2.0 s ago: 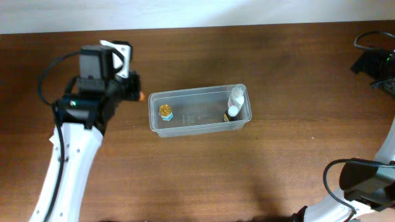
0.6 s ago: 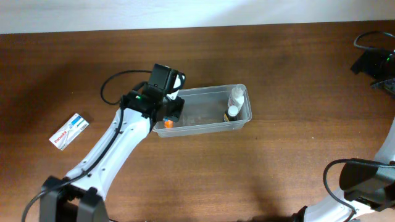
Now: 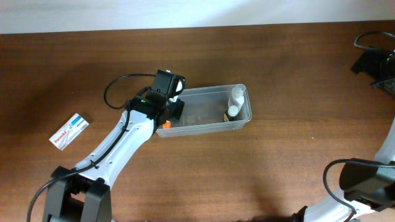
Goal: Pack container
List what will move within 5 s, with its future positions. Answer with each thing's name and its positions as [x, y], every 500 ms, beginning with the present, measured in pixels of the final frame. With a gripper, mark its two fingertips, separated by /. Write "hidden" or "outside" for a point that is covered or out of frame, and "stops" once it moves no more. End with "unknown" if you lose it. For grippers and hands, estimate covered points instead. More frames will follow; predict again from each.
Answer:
robot's left gripper: [167, 104]/[174, 106] [167, 104]/[174, 106] [166, 101]/[173, 103] [164, 102]/[171, 104] [162, 101]/[171, 104] [161, 103]/[170, 106] [162, 101]/[171, 104] [161, 102]/[170, 105] [159, 101]/[169, 104] [155, 100]/[169, 105] [155, 100]/[170, 105]

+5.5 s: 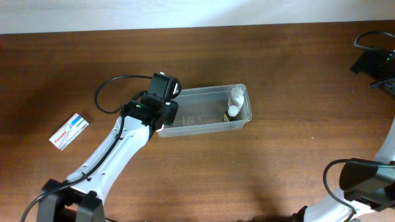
robot's left gripper: [154, 104]/[169, 108] [146, 107]/[163, 112] [148, 112]/[165, 117] [149, 117]/[166, 122] [148, 121]/[165, 126] [149, 122]/[165, 127] [152, 119]/[168, 124] [156, 120]/[165, 123] [157, 115]/[166, 118] [152, 110]/[162, 112] [156, 115]/[166, 118]

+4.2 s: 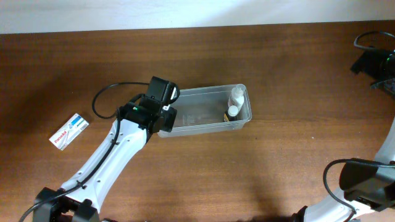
robot's left gripper: [156, 113]/[166, 116] [153, 112]/[162, 115] [158, 117]/[167, 119] [158, 116]/[168, 119] [155, 114]/[167, 117] [154, 112]/[168, 116] [132, 90]/[165, 95] [59, 112]/[90, 97] [70, 115]/[100, 109] [52, 125]/[82, 120] [43, 130]/[73, 126]

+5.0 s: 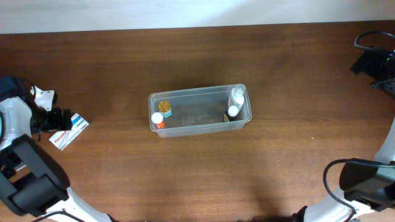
white Panadol box: [69, 131] [76, 127] [83, 123] [86, 122] [86, 122] [86, 122] [87, 123] [88, 124] [91, 126] [94, 126] [97, 126]
robot's left gripper: [43, 130]/[73, 126] [50, 130]/[78, 129] [65, 113]/[91, 121] [72, 111]/[96, 121] [83, 113]/[106, 122] [83, 113]/[106, 123] [83, 116]/[99, 123] [83, 119]/[99, 122] [85, 125]/[101, 120] [91, 127]/[106, 121] [95, 127]/[104, 124]

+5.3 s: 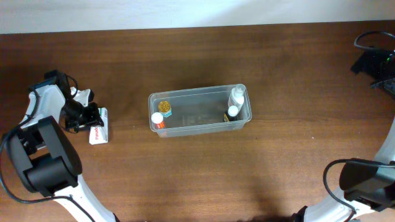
white Panadol box: [99, 126] [100, 101] [123, 73] [176, 80] [195, 89] [198, 99] [198, 106] [198, 109] stops
robot's left gripper: [96, 128]/[104, 125] [92, 110]/[102, 108] [119, 69]/[129, 70] [172, 71]/[181, 78] [196, 84]/[202, 95] [196, 93]/[201, 103] [197, 98]/[202, 109] [196, 100]/[202, 111] [186, 79]/[197, 94] [122, 77]/[162, 101] [117, 116]/[157, 129]

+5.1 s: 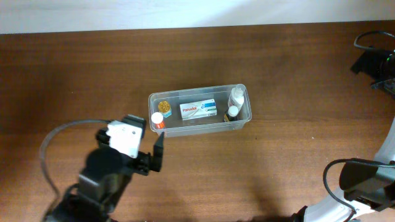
robot's left gripper: [126, 123]/[163, 133] [140, 134]/[171, 139] [139, 140]/[170, 146] [120, 135]/[153, 136] [88, 133]/[124, 131] [104, 141]/[138, 143] stops
robot's right gripper: [357, 73]/[388, 94] [357, 73]/[388, 94] [357, 73]/[388, 94] [357, 73]/[388, 94] [357, 73]/[388, 94] [357, 73]/[388, 94] [357, 73]/[388, 94] [357, 73]/[388, 94] [357, 73]/[388, 94] [307, 65]/[342, 78] [251, 70]/[293, 67]

